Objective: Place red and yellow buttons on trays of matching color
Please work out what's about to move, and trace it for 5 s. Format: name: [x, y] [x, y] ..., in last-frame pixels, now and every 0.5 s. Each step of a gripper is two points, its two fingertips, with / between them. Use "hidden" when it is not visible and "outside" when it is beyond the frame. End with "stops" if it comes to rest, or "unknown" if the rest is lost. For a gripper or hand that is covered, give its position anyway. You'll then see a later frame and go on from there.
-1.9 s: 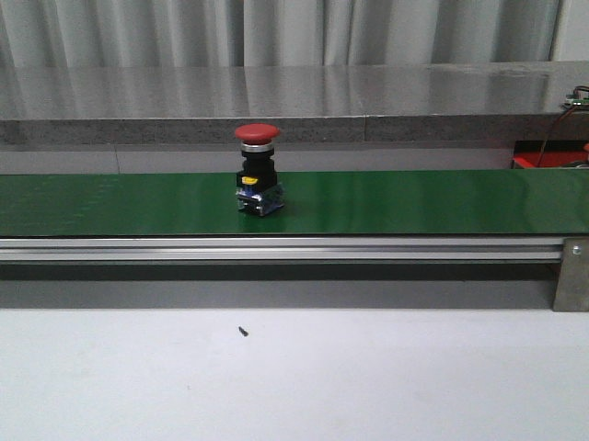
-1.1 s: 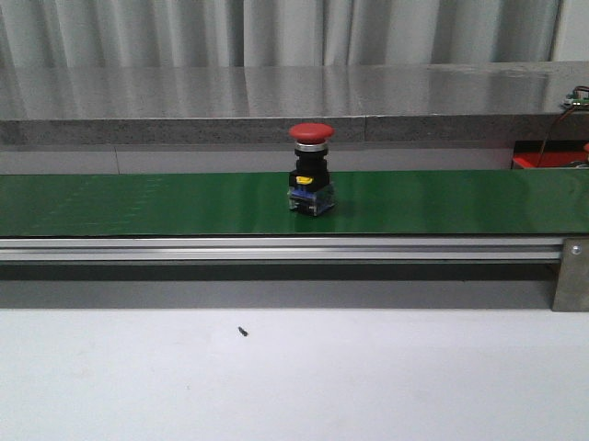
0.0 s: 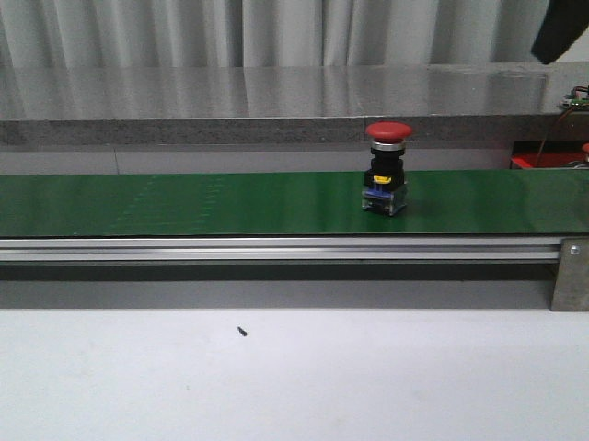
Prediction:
red push button: [387, 169] [424, 168] [461, 168] [478, 153] hidden hidden hidden hidden hidden hidden hidden
robot's right gripper: [539, 51]/[587, 63] [416, 67]/[461, 74] [417, 148]/[460, 150] [456, 145]/[483, 143] outside outside outside outside outside outside outside

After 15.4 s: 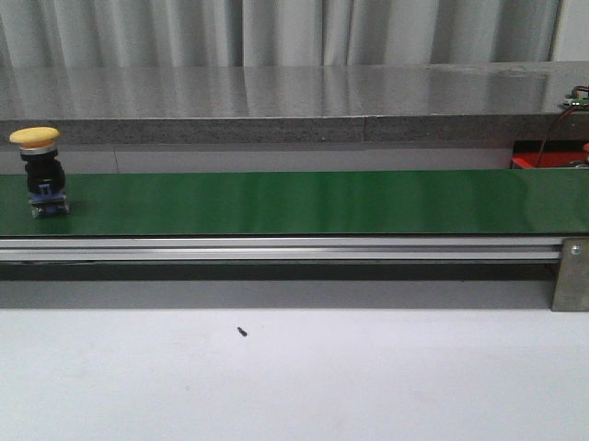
yellow push button: [41, 172] [77, 172] [113, 171] [150, 171] [191, 171] [229, 171] [265, 171] [297, 170] [334, 170] [371, 170] [411, 169]

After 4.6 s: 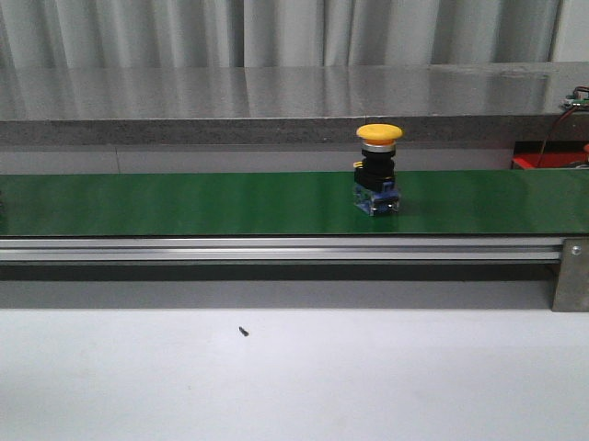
yellow push button: [378, 170] [420, 169] [460, 169] [499, 168] [536, 168] [572, 167] [582, 146] hidden hidden hidden hidden
yellow push button: hidden [16, 173] [43, 172] [78, 172] [114, 171] [151, 171] [185, 171] [221, 171] [256, 170] [291, 170] [327, 170]
robot's right gripper: outside outside outside outside [563, 80]/outside [545, 144]/outside [571, 153]/outside outside outside stops

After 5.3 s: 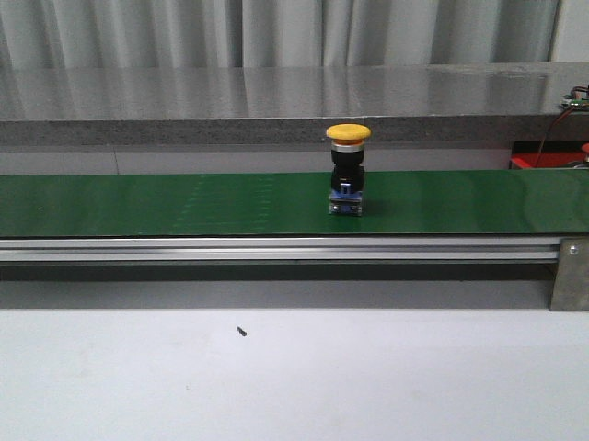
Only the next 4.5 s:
yellow push button: [348, 170] [386, 169] [422, 169] [460, 168] [527, 141] [586, 115] hidden hidden hidden hidden
robot's right gripper: outside outside [454, 116]/[498, 116] [416, 150]/[458, 143] [445, 159]/[472, 153] outside outside outside outside outside

